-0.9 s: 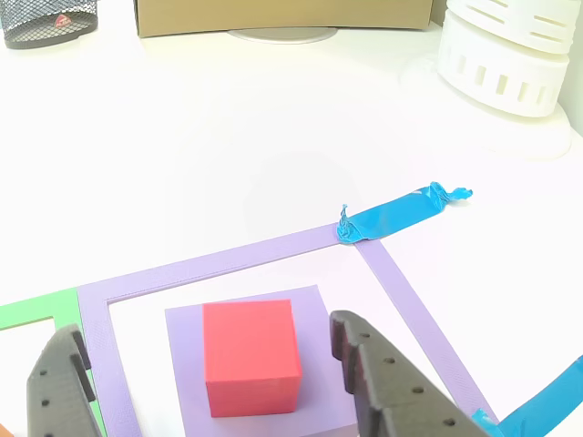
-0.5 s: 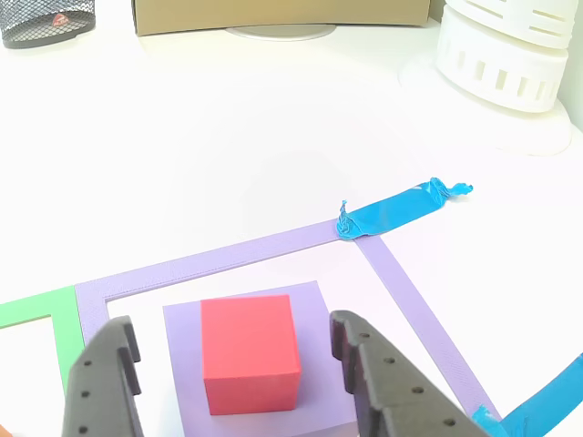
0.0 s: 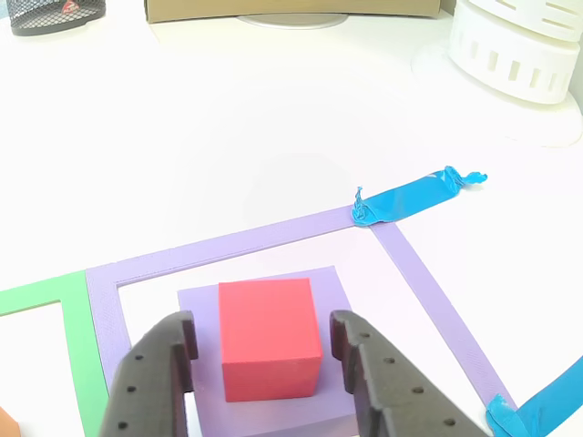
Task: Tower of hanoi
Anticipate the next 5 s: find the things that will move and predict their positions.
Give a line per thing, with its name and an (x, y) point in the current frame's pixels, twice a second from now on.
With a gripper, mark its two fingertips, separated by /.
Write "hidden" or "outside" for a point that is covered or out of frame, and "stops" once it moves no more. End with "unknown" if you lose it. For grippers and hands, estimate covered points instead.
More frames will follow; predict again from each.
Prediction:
red cube: (270, 340) (288, 327) stops
robot gripper: (187, 317)/(339, 317) (230, 317)/(343, 317) stops

